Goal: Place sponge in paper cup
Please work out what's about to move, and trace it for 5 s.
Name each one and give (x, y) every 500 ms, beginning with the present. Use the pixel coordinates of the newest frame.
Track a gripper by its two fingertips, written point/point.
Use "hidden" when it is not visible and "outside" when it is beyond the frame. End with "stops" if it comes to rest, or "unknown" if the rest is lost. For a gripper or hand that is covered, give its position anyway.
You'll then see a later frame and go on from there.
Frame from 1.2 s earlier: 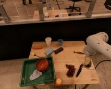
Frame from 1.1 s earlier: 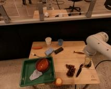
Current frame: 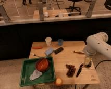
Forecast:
robot's right gripper: (86, 64)/(82, 52) (86, 64)/(82, 52) (86, 64)/(82, 52) (86, 64)/(82, 52) (86, 64)/(82, 52) (86, 64)/(82, 52) (82, 63)/(79, 51) (72, 60)/(69, 48) (65, 58)/(59, 47) (65, 58)/(60, 47) (60, 58)/(55, 47)

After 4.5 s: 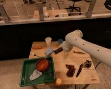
blue sponge: (49, 52) (49, 52) (49, 52) (49, 52) (49, 52) (49, 52) (49, 52) (50, 48) (49, 44) (48, 41) (47, 39)
robot's right gripper: (65, 58)/(60, 47) (60, 58)/(55, 47) (56, 58)/(51, 48) (54, 57)/(48, 48) (53, 57)/(48, 47) (52, 55)/(48, 49) (51, 52)/(50, 51) (53, 50)/(53, 49) (52, 45)/(52, 44) (50, 41)/(50, 40) (50, 41)/(49, 38)

